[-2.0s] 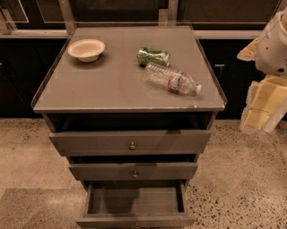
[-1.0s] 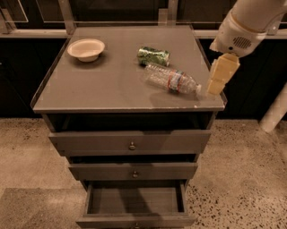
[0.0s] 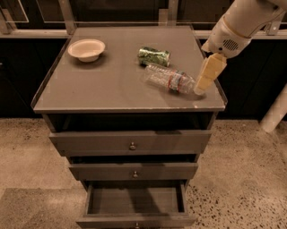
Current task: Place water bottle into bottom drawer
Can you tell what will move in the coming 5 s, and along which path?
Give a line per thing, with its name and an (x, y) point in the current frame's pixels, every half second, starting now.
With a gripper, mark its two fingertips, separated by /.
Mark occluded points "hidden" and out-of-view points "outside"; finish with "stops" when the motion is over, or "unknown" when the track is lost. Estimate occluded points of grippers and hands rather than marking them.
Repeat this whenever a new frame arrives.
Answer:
clear plastic water bottle: (171, 80) (171, 80) (171, 80) (171, 80) (170, 80) (172, 80) (174, 80) (195, 88) (200, 92) (202, 101) (204, 122)
robot gripper with yellow fingers: (198, 93)/(196, 78) (181, 95)/(181, 78) (170, 99)/(170, 80) (168, 97)/(169, 80) (168, 93)/(169, 82) (169, 92)/(170, 82) (171, 92)/(172, 81) (191, 103)/(192, 90) (196, 109)/(197, 95) (197, 117)/(198, 103) (198, 136)/(200, 123)

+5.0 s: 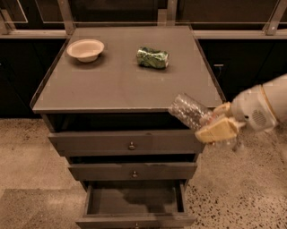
clear plastic water bottle: (204, 122) (196, 151) (191, 167) (189, 180) (188, 193) (187, 194) (183, 198) (182, 204) (181, 209) (177, 210) (167, 211)
robot gripper with yellow fingers: (198, 136)/(200, 123) (189, 163)/(191, 152) (184, 178)/(186, 167) (183, 189)/(184, 180) (181, 200)/(183, 192) (180, 201)/(181, 193) (176, 204)/(177, 196) (175, 209)/(176, 202) (174, 214)/(174, 207) (169, 214)/(171, 208) (161, 214)/(161, 208)

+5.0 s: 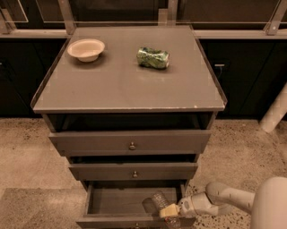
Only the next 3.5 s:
clear plastic water bottle: (167, 211) (167, 210) (165, 208) (166, 204) (167, 201) stops
robot gripper with yellow fingers: (161, 214)/(161, 208) (161, 213)/(161, 207) (158, 209)/(160, 204) (159, 204)/(161, 200) (160, 201)/(162, 198) stops

